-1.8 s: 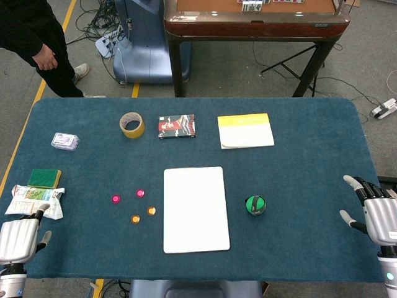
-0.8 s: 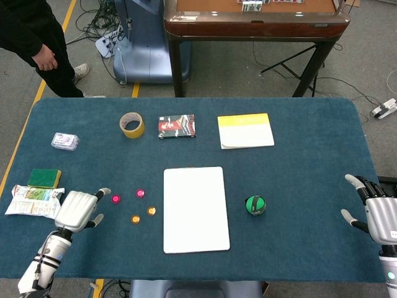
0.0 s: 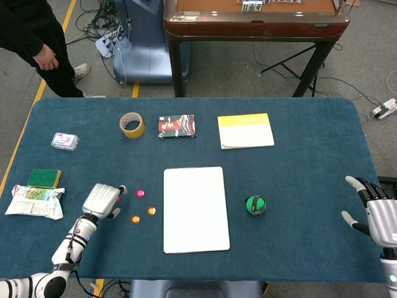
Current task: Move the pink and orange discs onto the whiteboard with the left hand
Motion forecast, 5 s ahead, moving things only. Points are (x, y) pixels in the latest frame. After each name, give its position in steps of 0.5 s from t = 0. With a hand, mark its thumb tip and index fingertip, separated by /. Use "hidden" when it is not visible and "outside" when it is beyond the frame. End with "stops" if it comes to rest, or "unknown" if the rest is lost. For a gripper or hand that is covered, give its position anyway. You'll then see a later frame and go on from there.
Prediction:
pink disc: (116, 199) (116, 199) (116, 199) (116, 199) (115, 199) (115, 200) (117, 200) (140, 204) (163, 219) (175, 230) (181, 236)
left robot hand: (118, 210)/(125, 192) (116, 209)/(121, 191) (115, 208)/(120, 192) (115, 206)/(119, 192) (115, 206)/(117, 192) (114, 206)/(116, 194) (117, 206)/(119, 194) (138, 209)/(142, 198) (160, 225)/(166, 213) (171, 236)/(180, 223) (177, 241)/(188, 228)
right robot hand: (342, 212)/(346, 178) (341, 212)/(345, 178) (342, 212)/(345, 177) (342, 212)/(346, 177) (342, 212)/(346, 177) (342, 211)/(346, 177) (342, 212)/(346, 177) (343, 212)/(347, 177) (347, 213)/(352, 178) (350, 213)/(357, 178) (353, 212)/(361, 178)

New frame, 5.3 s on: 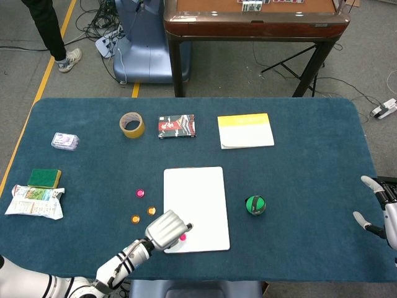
pink disc: (140, 193) (140, 193) hidden (140, 193) (140, 193) (140, 193) (141, 194) (143, 195) (161, 206) (171, 216) (174, 219)
left robot hand: (177, 241)/(189, 228) (168, 233)/(181, 217) (146, 209)/(153, 194) (142, 201)/(146, 187) (141, 199)/(145, 186) (140, 199)/(144, 187) (141, 200)/(144, 188) (143, 201)/(146, 190) (159, 212)/(165, 199) (169, 221)/(176, 209) (172, 225)/(179, 213)
right robot hand: (354, 212)/(362, 178) (354, 212)/(360, 177) (351, 212)/(358, 176) (350, 212)/(356, 176) (350, 212)/(356, 176) (349, 212)/(355, 176) (349, 212)/(354, 176) (349, 212)/(355, 176) (350, 212)/(356, 177) (358, 214)/(366, 177) (361, 214)/(371, 178)

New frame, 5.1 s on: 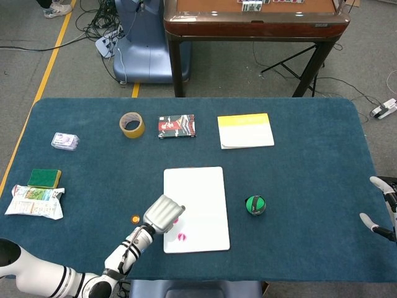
orange disc: (135, 219) (135, 219) hidden (135, 219) (135, 219) (135, 219) (135, 219) (136, 218) (145, 210) (163, 195) (174, 186)
left robot hand: (172, 225)/(179, 214) (168, 224)/(177, 209) (147, 225)/(154, 211) (137, 226)/(143, 212) (132, 226)/(138, 212) (132, 225)/(137, 212) (133, 225)/(137, 213) (134, 224)/(139, 212) (143, 216)/(147, 204) (162, 200)/(165, 188) (173, 192)/(177, 180)
right robot hand: (361, 214)/(371, 178) (359, 214)/(368, 178) (357, 214)/(365, 178) (355, 213)/(363, 177) (354, 212)/(363, 177) (354, 212)/(362, 177) (354, 212)/(362, 177) (354, 212)/(362, 177) (355, 213)/(364, 177) (358, 214)/(368, 178) (364, 214)/(375, 178)

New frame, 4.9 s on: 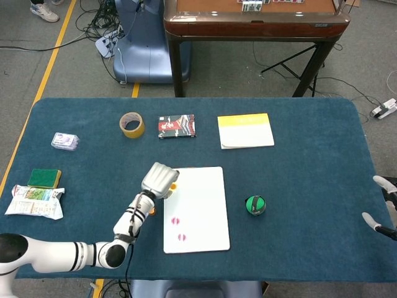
orange disc: (172, 186) (181, 185) stops
left robot hand: (171, 192)/(175, 180) (179, 191)/(184, 179) (170, 192)/(177, 174) (153, 205)/(161, 188) (150, 217)/(157, 201) (150, 219)/(155, 204) (152, 219)/(156, 205) (153, 218)/(156, 205) (151, 217)/(154, 205) (151, 217)/(154, 205) (157, 212)/(159, 200)

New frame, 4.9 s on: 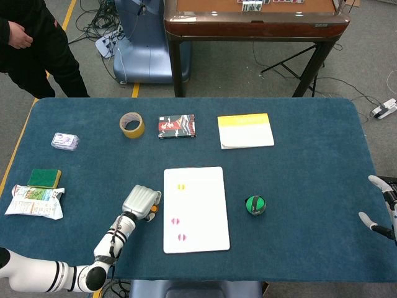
orange disc: (154, 209) (170, 201) (184, 197) (189, 196) stops
left robot hand: (154, 214)/(156, 202) (170, 206)/(173, 194) (183, 203)/(187, 191) (187, 201)/(191, 189) (187, 201)/(191, 189) (186, 201)/(191, 187) (181, 202)/(189, 184) (159, 203)/(167, 182) (119, 207)/(125, 183) (84, 217)/(88, 191) (64, 227)/(65, 201)
right robot hand: (360, 213)/(369, 177) (364, 213)/(376, 178) (370, 214)/(385, 178) (376, 214)/(393, 178) (377, 213)/(395, 177) (376, 213)/(394, 177) (374, 213)/(390, 177) (367, 212)/(380, 176) (358, 211)/(368, 176) (352, 211)/(360, 176) (348, 210)/(354, 176)

